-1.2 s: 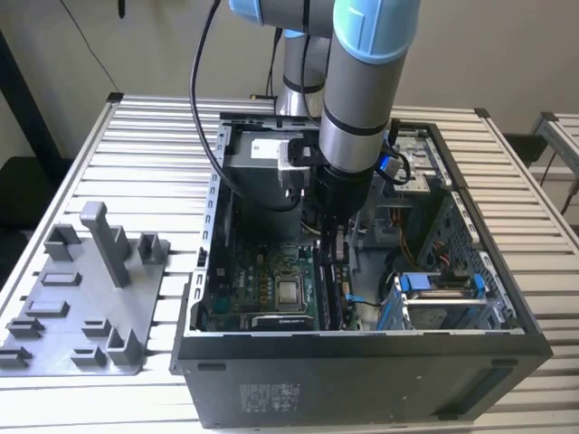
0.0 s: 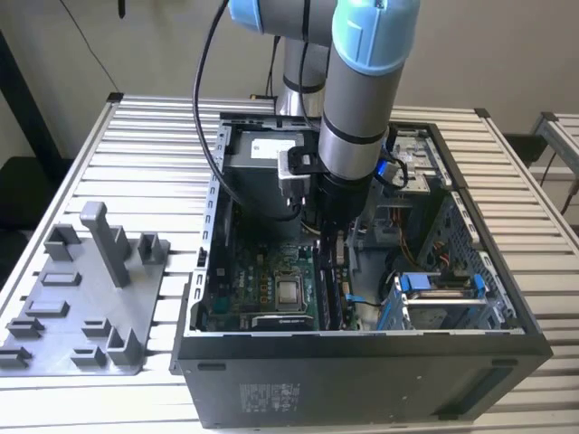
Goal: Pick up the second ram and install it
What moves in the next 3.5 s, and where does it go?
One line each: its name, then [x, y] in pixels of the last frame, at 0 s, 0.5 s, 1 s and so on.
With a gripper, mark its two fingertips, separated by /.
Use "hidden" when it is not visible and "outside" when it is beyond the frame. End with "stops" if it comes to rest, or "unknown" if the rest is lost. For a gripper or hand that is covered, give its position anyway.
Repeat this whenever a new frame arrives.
gripper: [335, 268]/[335, 268] [334, 271]/[335, 272] [334, 274]/[334, 275] [334, 275]/[334, 275] [334, 269]/[334, 269] [335, 263]/[335, 263] [336, 258]/[336, 258] [336, 256]/[336, 257]

